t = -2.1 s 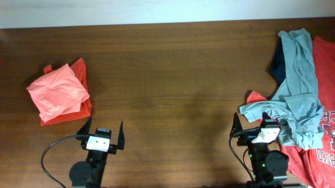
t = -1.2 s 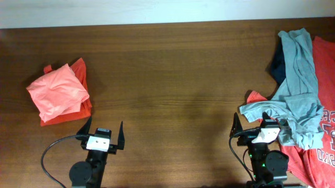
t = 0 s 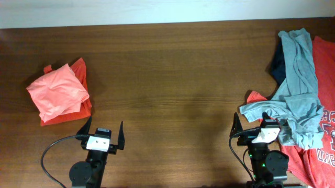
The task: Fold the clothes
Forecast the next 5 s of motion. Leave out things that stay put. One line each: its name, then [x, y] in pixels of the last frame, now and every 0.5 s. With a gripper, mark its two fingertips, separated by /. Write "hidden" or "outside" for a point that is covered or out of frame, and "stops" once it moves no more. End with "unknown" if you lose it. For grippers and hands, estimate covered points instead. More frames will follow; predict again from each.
light blue t-shirt: [296, 97] [296, 97] [296, 97] [296, 97] [295, 96] [282, 92] [231, 87] [202, 92] stops
robot's left gripper: [92, 117]/[121, 123] [92, 119]/[121, 123] [86, 111]/[117, 116] [91, 105]/[120, 108] [91, 105]/[120, 108] [91, 103]/[120, 106] [91, 101]/[119, 104] [91, 102]/[119, 104] [112, 85]/[138, 92] [158, 73]/[179, 82] [178, 87]/[180, 88]
robot's right gripper: [236, 113]/[263, 113] [233, 118]/[260, 116] [236, 105]/[264, 105] [253, 102]/[278, 109] [261, 108]/[261, 109] [270, 85]/[270, 85] [199, 75]/[199, 75] [173, 59]/[196, 50] [234, 83]/[262, 84] [244, 93]/[272, 97] [244, 93]/[272, 97]

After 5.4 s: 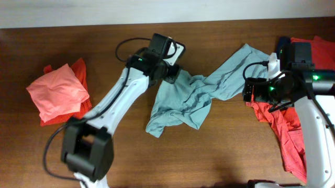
light blue t-shirt: [202, 93] [170, 88] [149, 95] [149, 95] [146, 95] [137, 94] stops
robot's left gripper: [174, 71]/[174, 71] [136, 45]/[136, 45] [130, 45]/[130, 45] [124, 44]/[124, 44] [102, 39]/[102, 39] [85, 61]/[113, 64] [120, 124]/[147, 121] [131, 135]/[151, 131] [131, 131]/[146, 128] [132, 130]/[141, 127] [130, 127]/[130, 127]
robot's right gripper: [243, 93]/[271, 97] [243, 93]/[271, 96] [239, 93]/[266, 96] [180, 113]/[200, 105] [170, 125]/[189, 116] [200, 112]/[223, 109] [222, 97]/[247, 97] [223, 98]/[248, 98] [221, 98]/[245, 98] [219, 98]/[243, 98] [208, 96]/[230, 94]

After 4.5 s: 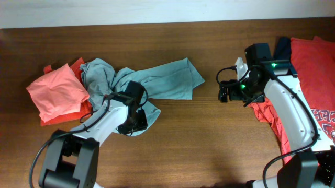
light blue t-shirt: [137, 94] [136, 93] [136, 93] [145, 92] [154, 90] [162, 89] [164, 79] [166, 69] [167, 72] [169, 81] [171, 90]
robot's left gripper: [132, 130]/[141, 127] [130, 127]/[130, 127] [116, 125]/[116, 125] [116, 125]/[116, 125] [116, 125]/[116, 125] [88, 78]/[88, 78] [66, 65]/[66, 65] [89, 8]/[89, 8] [109, 76]/[109, 76] [118, 130]/[121, 130] [114, 145]/[126, 144]
robot's right gripper: [219, 98]/[243, 98] [208, 96]/[230, 94] [186, 102]/[204, 98] [182, 102]/[194, 99] [196, 99]/[196, 99] [256, 71]/[256, 71] [286, 68]/[286, 68] [269, 36]/[269, 36] [259, 86]/[260, 86] [255, 115]/[255, 115] [255, 114]/[257, 114]

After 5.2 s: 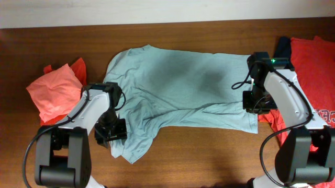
light blue t-shirt: [172, 94] [172, 94] [172, 92] [172, 91] [172, 91] [172, 91] [172, 91] [172, 92] [172, 94] [172, 87] [172, 43]
robot's left gripper: [108, 147]/[122, 144] [121, 148]/[121, 148] [116, 134]/[117, 134] [113, 133]/[114, 133] [113, 133]/[114, 133] [113, 133]/[114, 133] [113, 133]/[114, 133] [114, 132]/[114, 132] [104, 94]/[105, 94] [75, 85]/[76, 85] [102, 24]/[102, 24]
robot's right gripper: [254, 114]/[258, 114] [254, 113]/[258, 113] [250, 113]/[259, 114] [240, 106]/[252, 108] [238, 100]/[249, 101] [240, 99]/[253, 100] [239, 102]/[251, 103] [245, 108]/[246, 108] [285, 79]/[285, 79] [326, 82]/[326, 82] [265, 46]/[266, 46]

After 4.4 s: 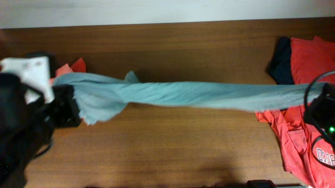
light blue t-shirt: [172, 96] [172, 52] [173, 8] [168, 54] [170, 82] [170, 87] [170, 82] [170, 78] [170, 76] stops
robot's left gripper: [81, 86]/[82, 85] [102, 40]/[102, 40] outside [106, 87]/[106, 87] [111, 121]/[111, 121] [110, 136]/[111, 136] [104, 113]/[104, 113] [103, 103]/[104, 102] [101, 91]/[104, 90] [100, 94]/[107, 92] [97, 78]/[100, 77]
robot's right gripper: [324, 84]/[325, 84] [271, 48]/[272, 48] [301, 3]/[301, 4] [257, 86]/[257, 86] [261, 111]/[261, 111] [259, 129]/[259, 129] [258, 104]/[258, 104] [253, 94]/[253, 94] [252, 84]/[253, 84] [253, 83]/[261, 85] [248, 90]/[266, 94]

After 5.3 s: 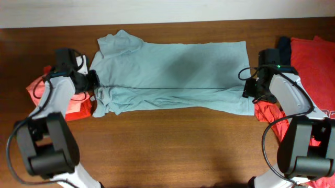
folded pink shirt: [58, 92] [46, 94] [41, 95] stops
folded orange-red shirt: [65, 95] [55, 96] [51, 97] stops
robot's left gripper: [93, 82]/[94, 82] [73, 96]/[73, 96] [74, 96]/[75, 95] [101, 103]/[106, 102] [94, 113]/[104, 111] [94, 115]/[98, 115] [93, 115]/[97, 114] [93, 115]/[100, 114] [96, 115]/[104, 113] [95, 111]/[103, 109] [97, 110]/[97, 110]
robot's right gripper: [248, 95]/[265, 99] [248, 96]/[265, 100] [247, 97]/[266, 101] [246, 99]/[267, 103] [246, 99]/[267, 103] [246, 98]/[265, 103] [240, 94]/[251, 96] [237, 100]/[246, 101] stops

